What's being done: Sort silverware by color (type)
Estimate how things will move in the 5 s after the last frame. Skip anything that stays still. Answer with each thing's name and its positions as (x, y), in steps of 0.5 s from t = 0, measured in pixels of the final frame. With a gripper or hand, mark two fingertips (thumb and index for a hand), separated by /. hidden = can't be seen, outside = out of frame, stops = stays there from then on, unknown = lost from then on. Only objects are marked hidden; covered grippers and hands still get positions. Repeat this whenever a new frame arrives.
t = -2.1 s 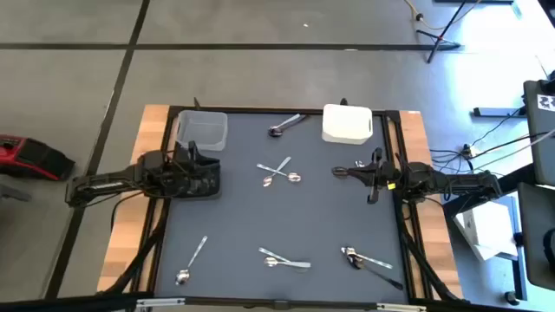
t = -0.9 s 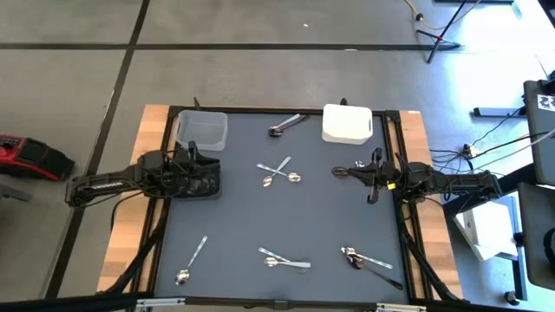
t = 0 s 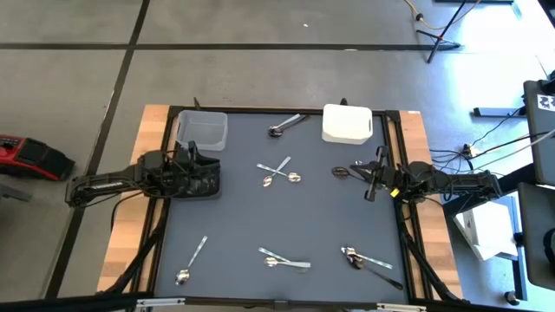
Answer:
black spoon: (356, 178) (356, 178) (356, 178) (356, 178) (356, 178) (356, 178) (348, 172) (347, 143) (346, 114) (350, 119) (350, 124)
robot's left gripper: (220, 162)/(220, 166) (220, 161)/(220, 165) (215, 150)/(216, 154) (220, 152)/(221, 157) stops
robot's right gripper: (350, 168)/(350, 167) (350, 173)/(350, 172) (343, 162)/(343, 162) (348, 169)/(349, 168) (348, 178)/(353, 171) (347, 180)/(350, 174) (342, 171)/(342, 170) (333, 139)/(333, 138) (341, 111)/(341, 111) (345, 115)/(345, 115) (345, 123)/(345, 122)

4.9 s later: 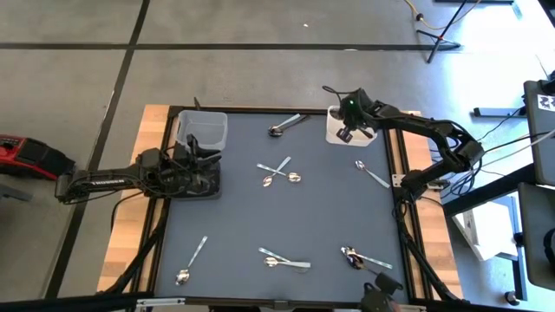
human hand on the right: outside outside outside (316, 308)/(317, 292) (318, 307)/(320, 290) (321, 306)/(324, 287) (322, 306)/(327, 287) (315, 306)/(318, 288) (305, 303)/(307, 287) (306, 301)/(308, 284) (310, 299)/(312, 283)
robot's right gripper: (345, 121)/(345, 120) (344, 122)/(348, 116) (305, 131)/(307, 123) (288, 130)/(290, 123) (294, 127)/(295, 121) (295, 127)/(296, 123) (296, 133)/(296, 132) (289, 133)/(289, 132) (284, 127)/(284, 126) stops

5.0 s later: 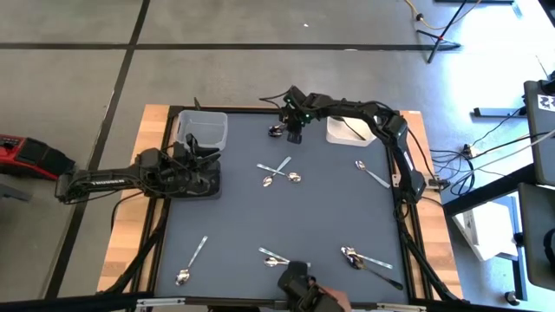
black spoon: (288, 127) (288, 127) (288, 128) (289, 131) (298, 131) (321, 124) (343, 120) (349, 123) stops
human hand on the right: (310, 299)/(312, 283) (316, 300)/(320, 281) (316, 304)/(321, 286) (314, 309)/(320, 296) (317, 310)/(324, 304) outside outside outside outside outside outside
human hand (gloved) on the left: outside outside outside outside outside outside (65, 105)/(75, 112) (35, 179)/(49, 192) outside outside outside
robot's right gripper: (287, 130)/(287, 126) (289, 128)/(290, 124) (290, 132)/(290, 132) (290, 139)/(290, 139) (293, 132)/(293, 132) (316, 122)/(316, 122) (347, 119)/(347, 119) (350, 123)/(350, 123) (351, 124)/(356, 119) (340, 150)/(344, 142) (338, 196)/(340, 187)

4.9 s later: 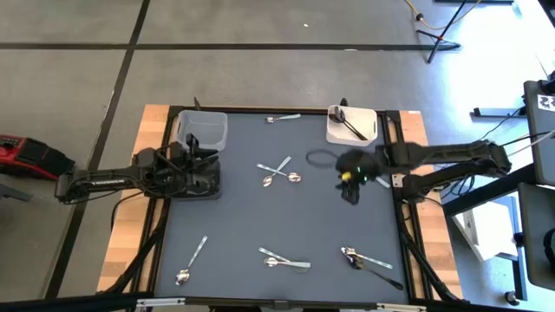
black spoon: (373, 271) (373, 271) (373, 271) (373, 271) (373, 271) (372, 270) (369, 268) (358, 261) (343, 241) (339, 180) (341, 136)
robot's left gripper: (218, 152)/(218, 157) (216, 159)/(215, 164) (230, 172)/(229, 177) (232, 176)/(231, 182) (230, 173)/(229, 178) (229, 168)/(228, 174) (228, 169)/(227, 175) (230, 170)/(229, 176) (231, 172)/(230, 178) (233, 173)/(233, 178) (237, 184)/(237, 189)
robot's right gripper: (336, 188)/(339, 179) (342, 215)/(343, 204) (336, 230)/(337, 219) (343, 254)/(346, 244) (355, 270)/(361, 262) (364, 276)/(370, 268) (367, 268)/(369, 264) (355, 264)/(355, 264) (329, 240)/(329, 240) (317, 182)/(317, 182) (332, 123)/(332, 123)

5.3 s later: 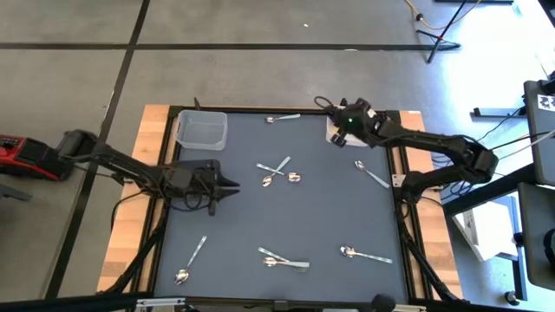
silver spoon: (281, 173) (281, 173) (281, 173) (281, 173) (281, 173) (281, 171) (281, 167) (274, 158) (242, 133) (217, 133) (203, 130)
robot's left gripper: (240, 186)/(240, 191) (245, 180)/(245, 185) (249, 161)/(250, 166) (265, 151)/(267, 160) (274, 164)/(274, 172) (272, 166)/(272, 173) (270, 170)/(270, 171) (262, 161)/(263, 162) (234, 136)/(235, 138) (210, 140)/(212, 141) (199, 135)/(200, 136)
robot's right gripper: (340, 116)/(340, 116) (344, 116)/(347, 112) (314, 122)/(317, 113) (304, 136)/(306, 125) (306, 142)/(307, 131) (306, 143)/(308, 132) (307, 143)/(308, 132) (308, 140)/(310, 129) (310, 136)/(313, 125) stops

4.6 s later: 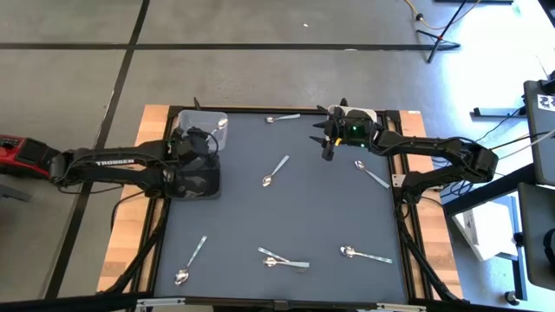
silver spoon: (212, 133) (201, 129) (205, 135) stops
small silver spoon: (276, 172) (276, 172) (276, 172) (276, 172) (276, 172) (275, 173) (272, 177) (264, 184) (239, 183) (211, 180) hidden
robot's left gripper: (206, 140)/(208, 141) (198, 134)/(200, 135) (228, 135)/(232, 141) (262, 160)/(263, 167) (279, 162)/(281, 167) (279, 165)/(282, 170) (281, 176)/(281, 178) (270, 179)/(271, 181) (244, 180)/(245, 182) (213, 177)/(215, 179) (206, 175)/(209, 178)
robot's right gripper: (310, 136)/(313, 126) (310, 136)/(313, 126) (309, 138)/(312, 128) (306, 154)/(306, 143) (307, 163)/(307, 152) (310, 162)/(310, 151) (310, 162)/(310, 151) (312, 160)/(313, 150) (311, 163)/(311, 152) stops

